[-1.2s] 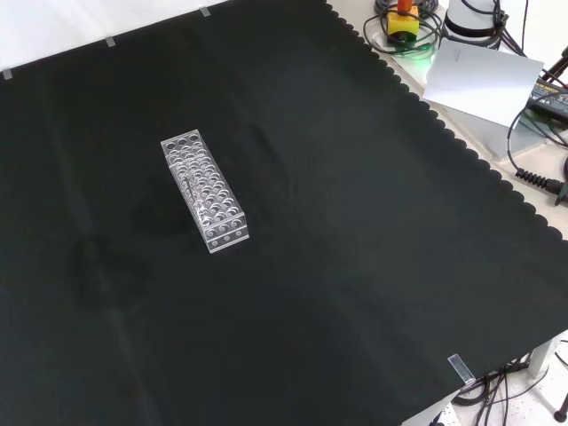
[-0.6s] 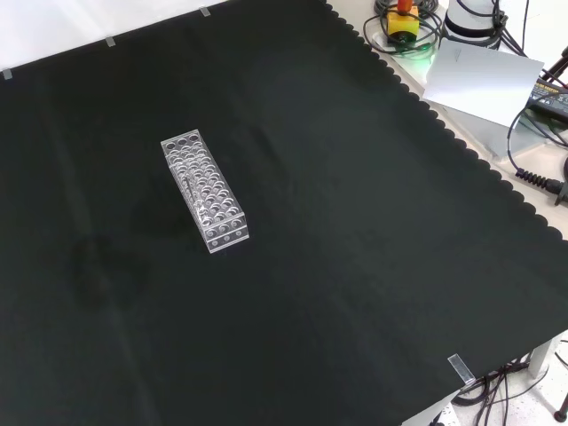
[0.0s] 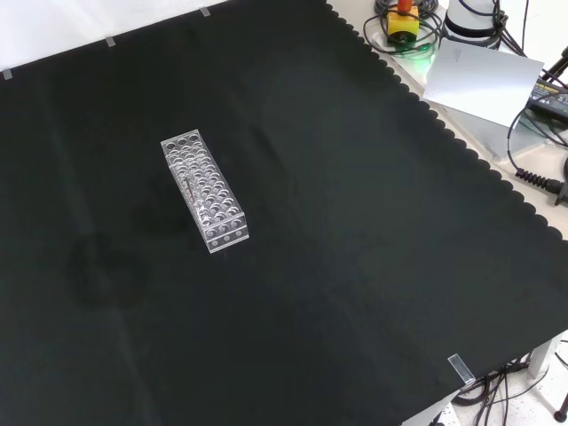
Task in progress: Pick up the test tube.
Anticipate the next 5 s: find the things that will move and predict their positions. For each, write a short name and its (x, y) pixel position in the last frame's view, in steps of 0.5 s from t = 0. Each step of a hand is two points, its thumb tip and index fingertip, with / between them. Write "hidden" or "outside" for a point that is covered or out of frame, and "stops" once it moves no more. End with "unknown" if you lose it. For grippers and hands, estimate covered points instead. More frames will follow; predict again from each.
five-fingered robot hand: outside outside (275, 20)/(197, 5) (247, 42)/(166, 33) (221, 88)/(148, 89) (213, 126)/(143, 131) (217, 152)/(154, 164) (217, 162)/(159, 177) (214, 170)/(161, 184) (212, 176)/(163, 189) (208, 179)/(166, 190)

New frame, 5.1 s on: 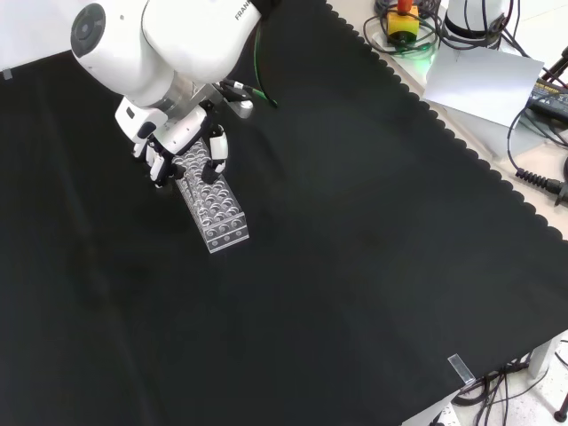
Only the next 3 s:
clear glass test tube: (194, 201) (195, 201) (197, 201) (200, 200) (198, 195) (189, 183) (182, 169)
five-fingered robot hand: (208, 179)/(166, 190) (207, 180)/(171, 191) (207, 182)/(177, 190) (209, 183)/(185, 188) (205, 178)/(185, 181) (195, 164)/(175, 165) (189, 147)/(169, 147)

